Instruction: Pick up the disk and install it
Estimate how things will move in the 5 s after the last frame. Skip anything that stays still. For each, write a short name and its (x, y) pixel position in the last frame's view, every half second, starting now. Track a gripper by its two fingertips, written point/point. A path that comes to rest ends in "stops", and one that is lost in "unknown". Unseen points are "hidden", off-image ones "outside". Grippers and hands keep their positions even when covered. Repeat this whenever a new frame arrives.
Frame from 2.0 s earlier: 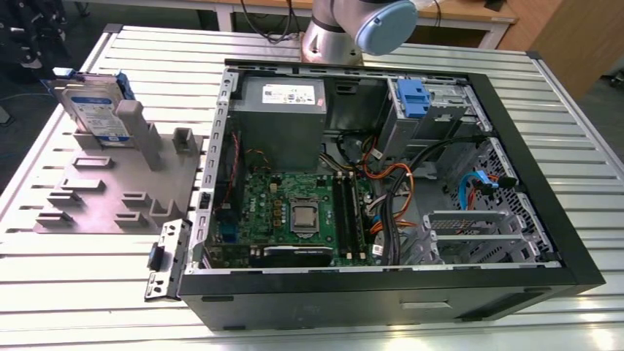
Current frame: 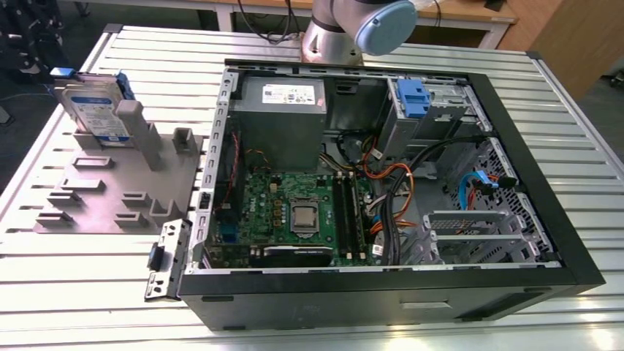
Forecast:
gripper: (63, 62)/(49, 81) (65, 64)/(51, 83) (69, 66)/(56, 85) (72, 67)/(59, 86) (73, 67)/(59, 87) (73, 67)/(60, 87) (73, 69)/(60, 89) (73, 73)/(61, 93) (74, 75)/(61, 94) stops

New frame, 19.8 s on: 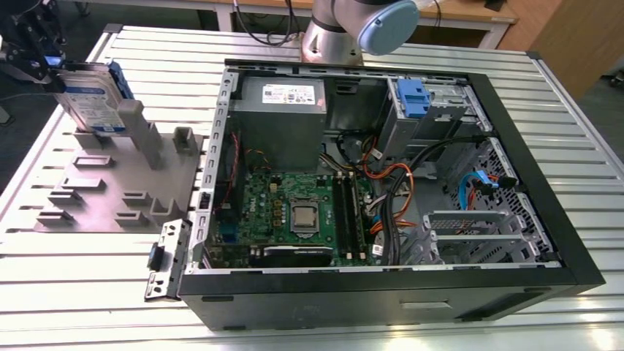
hard disk in blue caddy: (92, 98) (91, 97) (90, 96) (90, 95) (89, 94) (88, 93) (88, 92) (87, 91) stops
gripper: (66, 77)/(58, 89) (65, 75)/(57, 88) (64, 74)/(56, 86) (63, 72)/(55, 85) (62, 71)/(54, 83) (61, 70)/(54, 82) (61, 68)/(53, 81) (60, 67)/(52, 79) stops

